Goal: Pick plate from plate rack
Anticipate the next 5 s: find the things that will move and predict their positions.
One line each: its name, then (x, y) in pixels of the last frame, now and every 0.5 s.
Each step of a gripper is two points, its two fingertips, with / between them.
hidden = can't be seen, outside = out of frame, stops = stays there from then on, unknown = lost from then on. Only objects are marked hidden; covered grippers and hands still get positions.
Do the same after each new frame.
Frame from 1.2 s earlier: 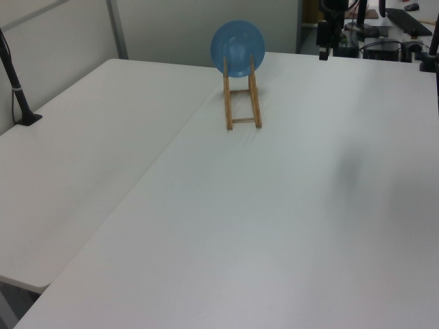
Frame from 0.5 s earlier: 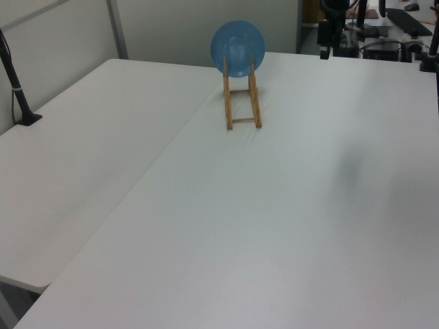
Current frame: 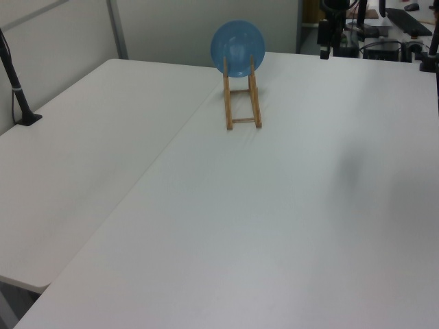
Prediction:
blue plate: (238, 49) (238, 49) (238, 49) (238, 49) (238, 49) (238, 49) (238, 49) (238, 49) (238, 49) (237, 48) (233, 38)
gripper: (335, 48)/(325, 59) (324, 37)/(312, 48) (290, 9)/(276, 22) outside/(262, 13) (274, 7)/(262, 22) (276, 15)/(265, 30) (272, 18)/(261, 31) (265, 23)/(253, 34) (262, 28)/(252, 38) (257, 33)/(254, 35) (256, 26)/(255, 28)

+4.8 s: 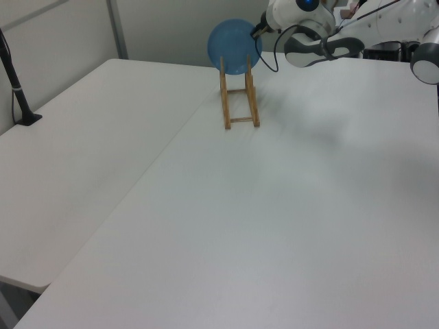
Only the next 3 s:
blue plate: (235, 47) (231, 26) (217, 5) (229, 43) (276, 117) (316, 148) (330, 152)
gripper: (256, 31)/(255, 32) (255, 13)/(254, 14) outside (241, 50)/(239, 49) (287, 117)/(286, 118) (325, 126)/(325, 126) (331, 136)/(331, 139)

